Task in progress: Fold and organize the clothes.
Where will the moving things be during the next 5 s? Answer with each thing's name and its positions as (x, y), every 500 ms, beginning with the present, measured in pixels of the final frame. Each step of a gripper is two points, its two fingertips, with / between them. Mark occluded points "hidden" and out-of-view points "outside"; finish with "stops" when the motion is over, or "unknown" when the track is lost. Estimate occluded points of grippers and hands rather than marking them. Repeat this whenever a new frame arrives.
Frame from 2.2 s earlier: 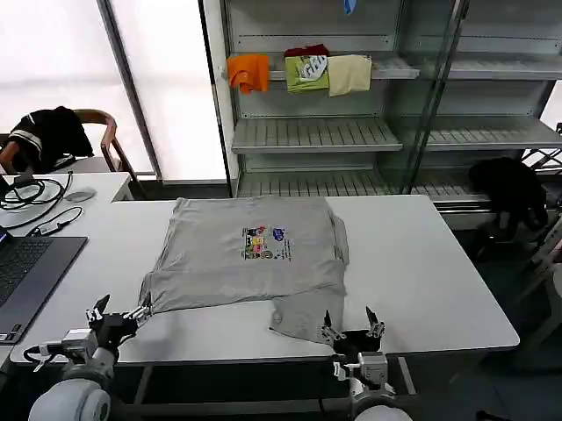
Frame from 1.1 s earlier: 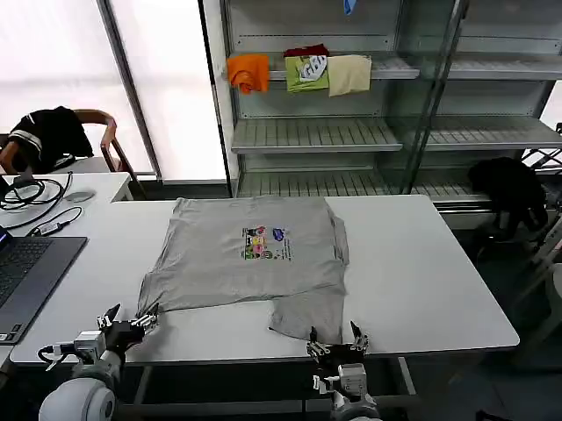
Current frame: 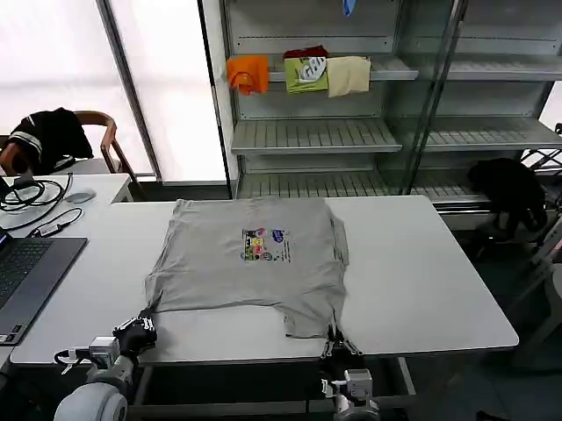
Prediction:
gray printed T-shirt: (253, 261) (255, 256) (256, 250) (254, 244) stops
robot's left gripper: (154, 311)/(154, 311) (146, 300)/(147, 300) (147, 274)/(147, 274) (156, 253)/(157, 253) (150, 244)/(178, 242) (149, 240)/(177, 238) (143, 241)/(172, 240) (143, 251)/(173, 251) (146, 258)/(176, 259) (156, 264)/(168, 264) (163, 272)/(164, 272)
robot's right gripper: (334, 323)/(334, 323) (353, 291)/(353, 291) (351, 254)/(351, 254) (332, 227)/(332, 227) (307, 218)/(335, 214) (304, 221)/(331, 218) (316, 223)/(344, 222) (335, 232)/(364, 230) (333, 242)/(362, 239) (330, 253)/(355, 250) (342, 262)/(342, 262)

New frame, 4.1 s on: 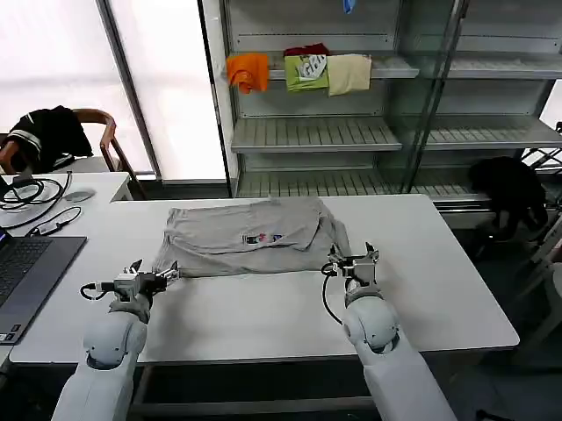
gray printed T-shirt: (253, 239) (254, 240) (255, 241) (256, 243) (258, 247) (263, 259) (267, 278) (270, 289) stops
robot's left gripper: (146, 259)/(176, 260) (159, 265)/(165, 265) (164, 273)/(164, 273) (162, 275)/(163, 275) (158, 274)/(159, 274) (161, 284)/(162, 284) (160, 312)/(161, 312) (145, 326)/(178, 327) (145, 324)/(180, 326) (134, 306)/(171, 308) (147, 260)/(183, 266)
robot's right gripper: (332, 245)/(361, 241) (336, 255)/(349, 253) (343, 264)/(343, 264) (341, 266)/(341, 266) (352, 264)/(352, 264) (364, 286)/(364, 286) (352, 320)/(385, 319) (353, 332)/(388, 330) (364, 323)/(400, 322) (376, 293)/(413, 292) (369, 234)/(404, 232)

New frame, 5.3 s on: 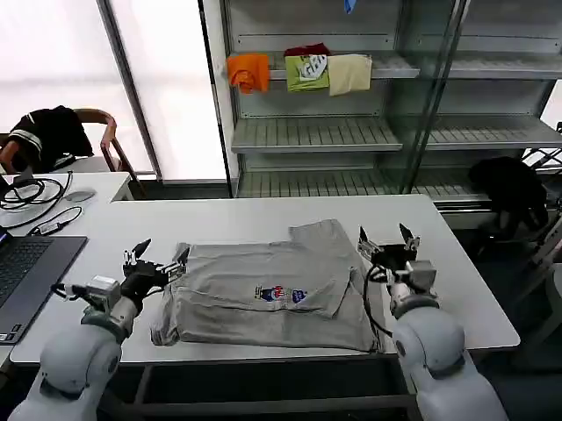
robot's left gripper: (155, 236)/(188, 242) (166, 220)/(195, 226) (174, 224)/(201, 229) (173, 235)/(199, 239) (171, 239)/(196, 243) (184, 246)/(184, 246) (190, 247)/(190, 247) (185, 239)/(186, 239) (181, 233)/(182, 233) (177, 237)/(178, 238) (181, 254)/(182, 254)
robot's right gripper: (355, 206)/(387, 202) (339, 187)/(367, 183) (325, 201)/(350, 198) (321, 214)/(345, 211) (319, 221)/(343, 218) (332, 225)/(332, 225) (332, 228)/(332, 228) (328, 217)/(328, 217) (334, 205)/(334, 205) (344, 210)/(344, 210) (355, 232)/(355, 232)

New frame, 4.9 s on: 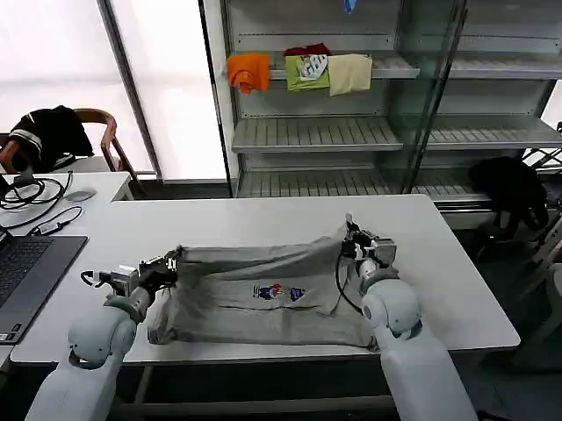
gray printed T-shirt: (268, 293) (269, 302) (270, 310) (270, 311) (270, 311) (270, 311) (270, 311) (272, 311) (269, 311) (236, 308) (146, 301)
robot's left gripper: (181, 249)/(182, 249) (184, 266)/(185, 267) (189, 285)/(189, 286) (172, 283)/(202, 291) (167, 273)/(198, 281) (167, 275)/(198, 278) (165, 287)/(196, 288) (179, 296)/(180, 296) (180, 297)/(180, 297) (152, 288)/(153, 288) (44, 269)/(45, 269)
robot's right gripper: (352, 225)/(352, 225) (364, 258)/(364, 258) (371, 288)/(371, 288) (354, 299)/(385, 297) (365, 281)/(398, 278) (386, 266)/(421, 265) (386, 262)/(421, 261) (389, 259)/(425, 259) (394, 258)/(429, 257) (390, 253)/(425, 253) (387, 250)/(422, 249)

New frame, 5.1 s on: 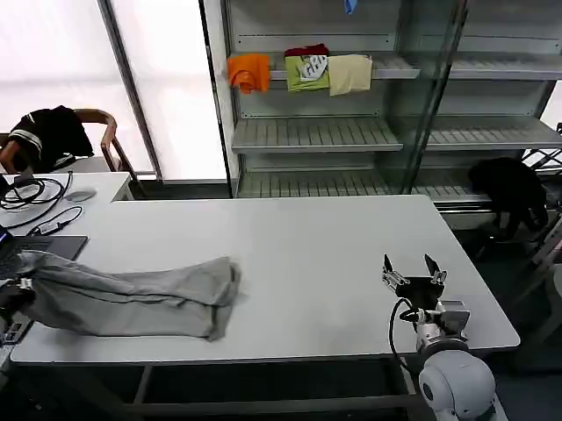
gray printed T-shirt: (127, 300) (112, 296) (132, 296) (149, 297) (162, 298) stops
robot's left gripper: (24, 265)/(25, 265) (33, 254)/(33, 254) (109, 252)/(110, 252) (158, 257)/(158, 257) (194, 273)/(195, 273) (199, 280)/(227, 291) (210, 263)/(240, 268) (133, 254)/(165, 254) (102, 278)/(133, 275) (101, 288)/(132, 285) (123, 293)/(123, 293)
robot's right gripper: (387, 251)/(421, 250) (393, 254)/(428, 254) (399, 259)/(434, 259) (401, 264)/(437, 265) (398, 267)/(433, 269) (393, 268)/(428, 269) (387, 266)/(421, 266) (375, 261)/(409, 259) (373, 260)/(406, 259) stops

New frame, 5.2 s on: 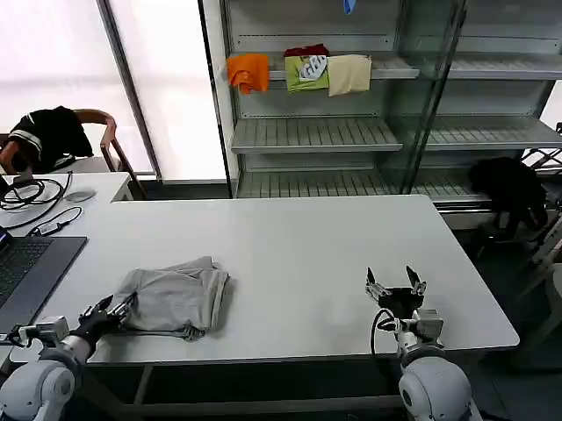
gray printed T-shirt: (166, 300) (164, 299) (145, 299) (59, 291) (61, 286) (112, 282) (175, 280) (205, 284) stops
robot's left gripper: (125, 295)/(126, 294) (126, 295)/(126, 295) (101, 288)/(101, 288) (6, 269)/(7, 269) (16, 253)/(16, 253) (146, 250)/(146, 250) (215, 262)/(233, 268) (253, 259)/(281, 267) (228, 248)/(257, 254) (158, 233)/(192, 237) (129, 232)/(164, 235)
robot's right gripper: (370, 262)/(403, 260) (371, 259)/(404, 257) (368, 257)/(400, 255) (363, 257)/(396, 255) (369, 260)/(402, 259) (376, 266)/(408, 264) (372, 271)/(405, 270) (360, 273)/(392, 271) (329, 274)/(359, 273) (280, 261)/(308, 263) (241, 263)/(268, 266)

